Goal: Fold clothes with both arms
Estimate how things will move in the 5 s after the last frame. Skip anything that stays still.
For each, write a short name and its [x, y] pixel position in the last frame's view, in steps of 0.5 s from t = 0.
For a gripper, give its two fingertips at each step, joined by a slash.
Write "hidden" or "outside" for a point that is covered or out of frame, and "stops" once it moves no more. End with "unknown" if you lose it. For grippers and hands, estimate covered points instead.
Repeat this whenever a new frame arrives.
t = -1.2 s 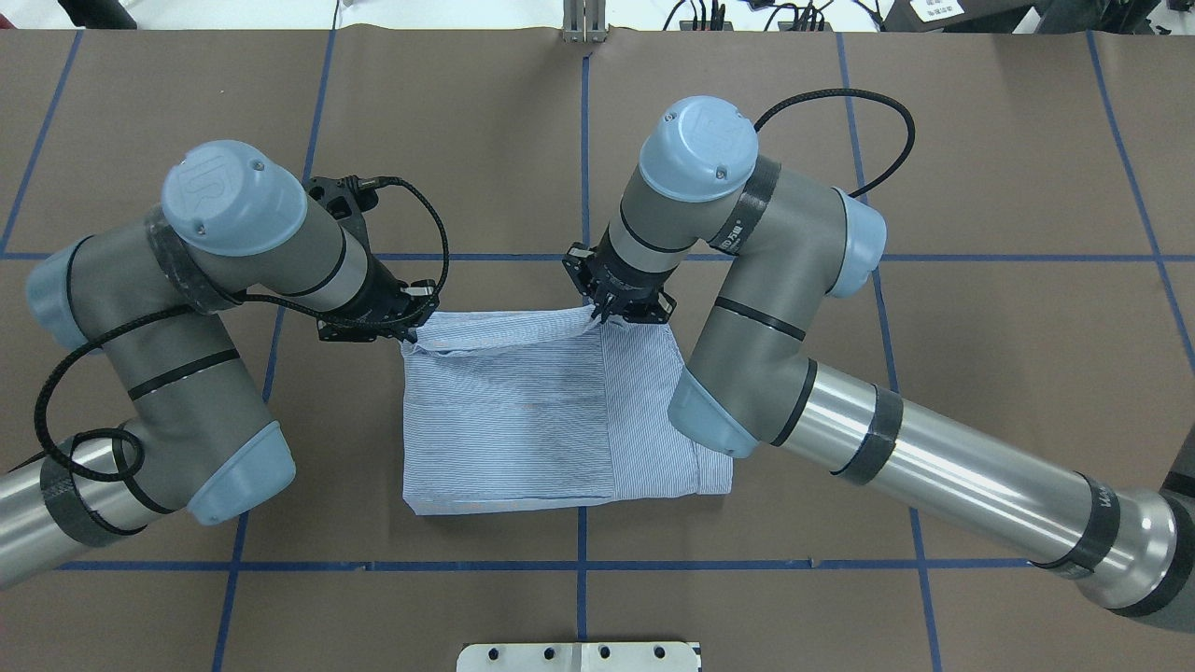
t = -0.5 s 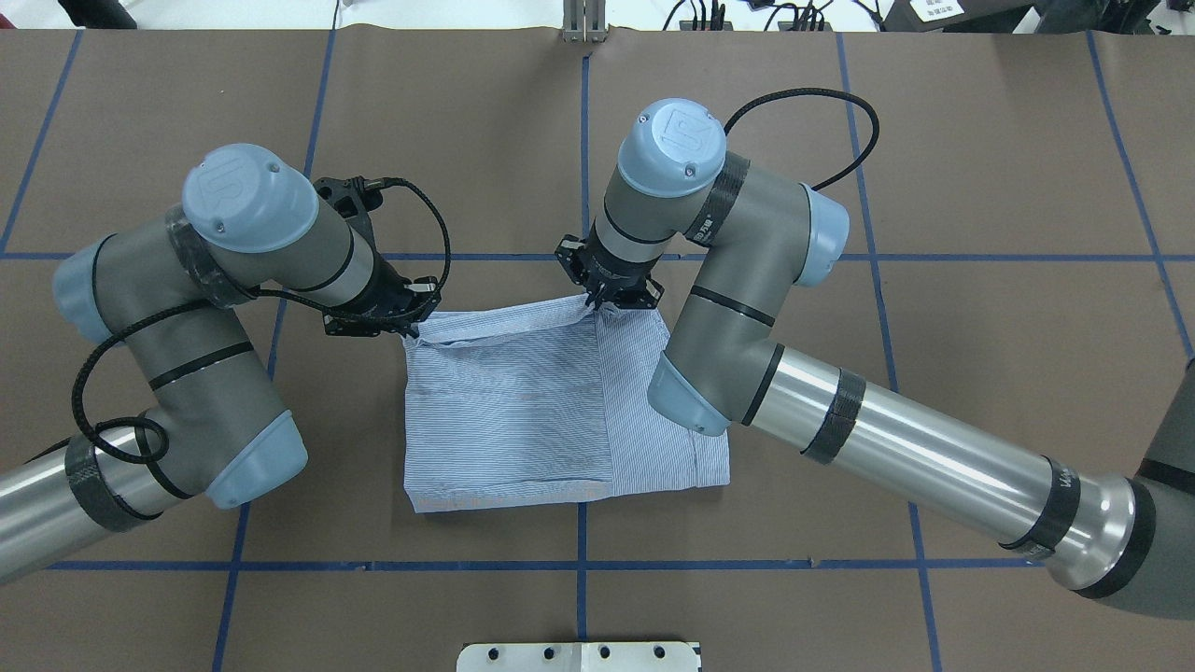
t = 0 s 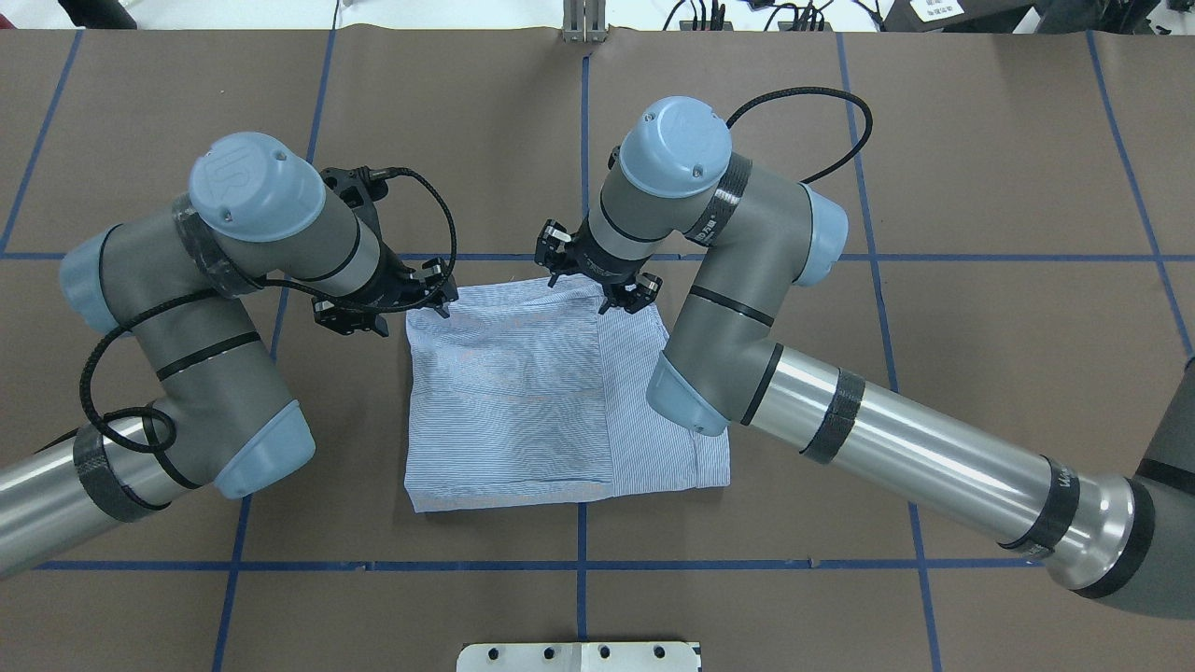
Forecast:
robot's left gripper: [387, 325]/[440, 309] [309, 277]/[381, 261] [227, 248]/[303, 239] [213, 246]/[291, 237] [185, 217]/[264, 213] [29, 145]/[112, 159] outside outside outside outside outside
robot's right gripper: [555, 282]/[600, 306] [508, 316]/[577, 332] [474, 327]/[543, 325] [489, 299]/[554, 289] [516, 236]/[583, 227] [723, 161]/[794, 146] [1035, 143]/[1111, 113] outside outside outside outside

